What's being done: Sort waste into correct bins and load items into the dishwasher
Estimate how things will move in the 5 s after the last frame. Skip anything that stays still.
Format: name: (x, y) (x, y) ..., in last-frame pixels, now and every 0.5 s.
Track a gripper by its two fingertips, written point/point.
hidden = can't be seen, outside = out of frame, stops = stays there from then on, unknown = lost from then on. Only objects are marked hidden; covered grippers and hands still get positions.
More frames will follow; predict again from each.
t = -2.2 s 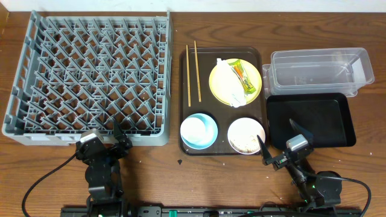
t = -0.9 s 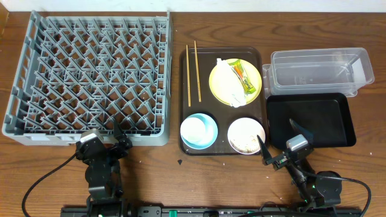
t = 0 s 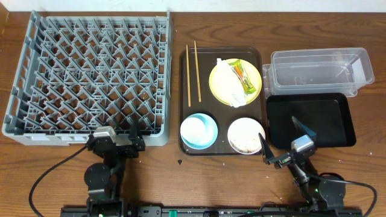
white crumpled napkin: (230, 83) (230, 83) (230, 83) (230, 83) (230, 81) (281, 71) (304, 76) (303, 83) stops
green and orange snack wrapper: (242, 77) (242, 77) (242, 77) hidden hidden (241, 78) (241, 78) (241, 78) (241, 78) (254, 78) (276, 77)
left gripper: (135, 121)/(95, 122) (140, 109)/(113, 105) (143, 102)/(130, 96) (146, 98)/(137, 94) stops
right gripper: (259, 133)/(293, 116) (262, 103)/(289, 96) (241, 82)/(255, 90) (226, 86)/(236, 88) (228, 85)/(234, 83) (274, 72)/(280, 74) (285, 59)/(294, 68) (251, 69)/(263, 73) (235, 81)/(245, 78) (233, 85)/(240, 85) (227, 90)/(236, 94)

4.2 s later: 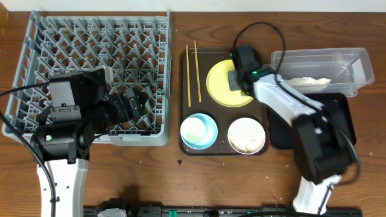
green and orange snack wrapper: (241, 78) (263, 77) (285, 77) (303, 76) (303, 76) hidden hidden (303, 76) (303, 76) hidden hidden
white cup: (194, 129) (194, 129) (194, 129) (194, 129) (194, 129) (206, 96) (210, 74) (192, 88) (189, 89) (170, 94) (137, 102)
left gripper: (147, 96)/(139, 92) (147, 96)/(139, 92) (147, 96)/(139, 92) (147, 96)/(139, 92) (147, 96)/(139, 92) (158, 89)/(153, 89) (169, 85)/(166, 87) (183, 93)/(180, 95) (188, 96)/(186, 98) (171, 99)/(167, 103) (142, 103)/(135, 112)
right gripper: (236, 81)/(243, 79) (230, 87)/(239, 88) (224, 92)/(234, 98) (216, 101)/(226, 109) (197, 125)/(205, 125) (214, 91)/(220, 93) (223, 66)/(226, 70) (205, 71)/(208, 77) (201, 70)/(205, 80) (210, 73)/(214, 84) (224, 80)/(228, 88)

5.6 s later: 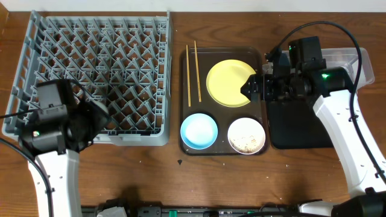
white cup: (98, 111) (101, 118) (102, 118) (102, 117) (106, 121) (113, 123) (117, 123) stops
left gripper: (107, 107)/(96, 123) (113, 111)/(97, 127) (115, 111)/(98, 128) (113, 110)/(98, 128) (117, 112)/(101, 132) (116, 107)/(100, 135) (137, 94)/(129, 113) (165, 105)/(160, 113) (172, 109)/(168, 115) stops
right gripper: (241, 89)/(244, 93) (239, 88)/(242, 93) (234, 91)/(237, 95) (233, 91)/(236, 96) (232, 93)/(235, 97) (231, 94)/(234, 99) (226, 98)/(230, 104) (231, 122)/(239, 124) (232, 129)/(241, 130) (232, 130)/(240, 131) (231, 131)/(239, 133)

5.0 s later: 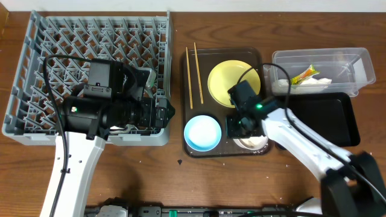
white bowl: (250, 132) (281, 113) (301, 106) (306, 111) (309, 113) (308, 112) (306, 116) (291, 120) (248, 130) (246, 135) (245, 136)
rice and food scraps: (250, 137) (282, 119) (303, 118) (308, 133) stops
left gripper: (174, 110)/(171, 115) (174, 110)/(171, 115) (174, 110)/(171, 115) (174, 110)/(171, 115) (174, 110)/(171, 115) (174, 110)/(171, 115) (174, 110)/(171, 115) (174, 110)/(171, 115) (175, 109)/(171, 114) (178, 103)/(173, 107) (193, 87)/(181, 88)
right gripper: (231, 131)/(239, 133) (270, 109)/(275, 107) (296, 100)/(300, 98) (305, 107)/(309, 104) (308, 108)/(312, 106) (308, 107)/(312, 105) (305, 111)/(309, 108) (287, 117)/(292, 115) (235, 135)/(241, 133) (232, 134)/(239, 135) (247, 109)/(252, 114)

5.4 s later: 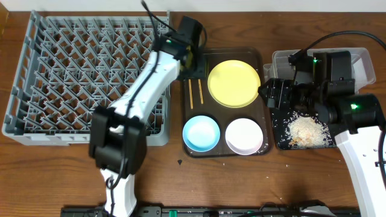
wooden chopstick: (198, 73) (198, 73) (198, 72) (178, 71) (159, 74) (162, 86) hidden hidden hidden (162, 92) (162, 92)
wooden chopstick: (189, 78) (189, 78) (189, 78) (189, 78) (189, 78) (189, 78) (189, 78) (189, 78) (193, 80) (178, 73) (159, 81)
left gripper: (204, 74)/(187, 74) (204, 74)/(190, 74) (204, 75)/(194, 75) (183, 73)/(175, 73) (163, 75)/(157, 75) (166, 79)/(155, 79) (188, 78)/(173, 76) (200, 81)/(188, 79) (199, 83)/(190, 83) (181, 73)/(175, 73) (162, 81)/(156, 81)
right gripper: (259, 89)/(263, 96) (258, 91)/(262, 98) (257, 93)/(261, 99) (257, 94)/(261, 101) (257, 95)/(261, 102) stops

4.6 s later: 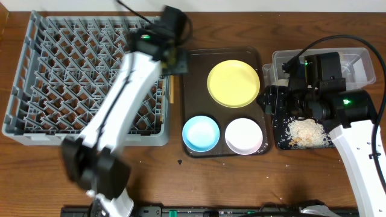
white bowl: (244, 136) (244, 136) (244, 136) (244, 136) (244, 136) (244, 136) (246, 136) (256, 136) (256, 136) (246, 130) (239, 127)
wooden chopstick: (172, 70) (156, 84) (161, 95) stops
left gripper: (175, 70)/(169, 70) (159, 84)/(153, 84) (166, 86)/(154, 86) (150, 93)/(140, 96) (161, 108)/(156, 117) (210, 100)/(201, 109) (234, 118)/(221, 113) (240, 125)/(229, 126) (242, 123)/(231, 118) (236, 123)/(227, 119) (232, 124)/(224, 120)
right gripper: (256, 98)/(261, 104) (256, 98)/(261, 104) (256, 97)/(260, 104) (254, 91)/(259, 98) (259, 87)/(264, 95) (277, 93)/(282, 101) (294, 100)/(302, 103) (287, 108)/(298, 97) stops

